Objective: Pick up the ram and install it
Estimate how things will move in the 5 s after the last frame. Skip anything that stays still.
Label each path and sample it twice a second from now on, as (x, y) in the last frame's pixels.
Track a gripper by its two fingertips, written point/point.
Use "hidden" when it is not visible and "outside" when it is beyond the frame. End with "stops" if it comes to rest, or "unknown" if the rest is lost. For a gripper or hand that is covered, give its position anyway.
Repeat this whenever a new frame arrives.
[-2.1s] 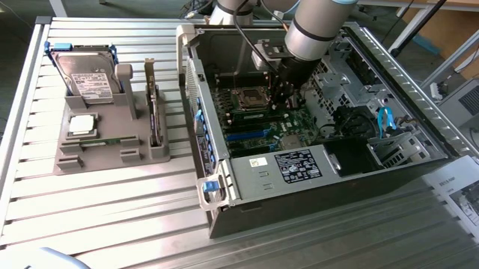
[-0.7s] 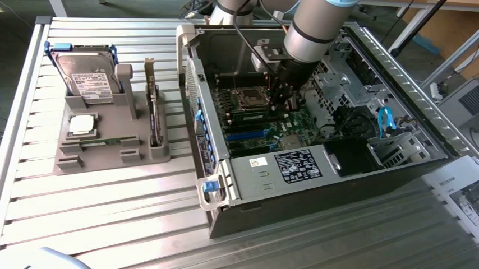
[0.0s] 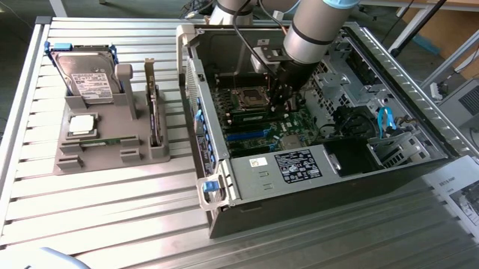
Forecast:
black robot gripper: (272, 116)/(272, 113) (272, 116)/(272, 113) (273, 118)/(271, 111) (273, 118)/(271, 111) (273, 117)/(271, 110) (274, 115)/(272, 108) (275, 114)/(273, 106) (276, 111)/(273, 104) (277, 108)/(275, 101) (278, 105)/(276, 98) (280, 102)/(277, 95)

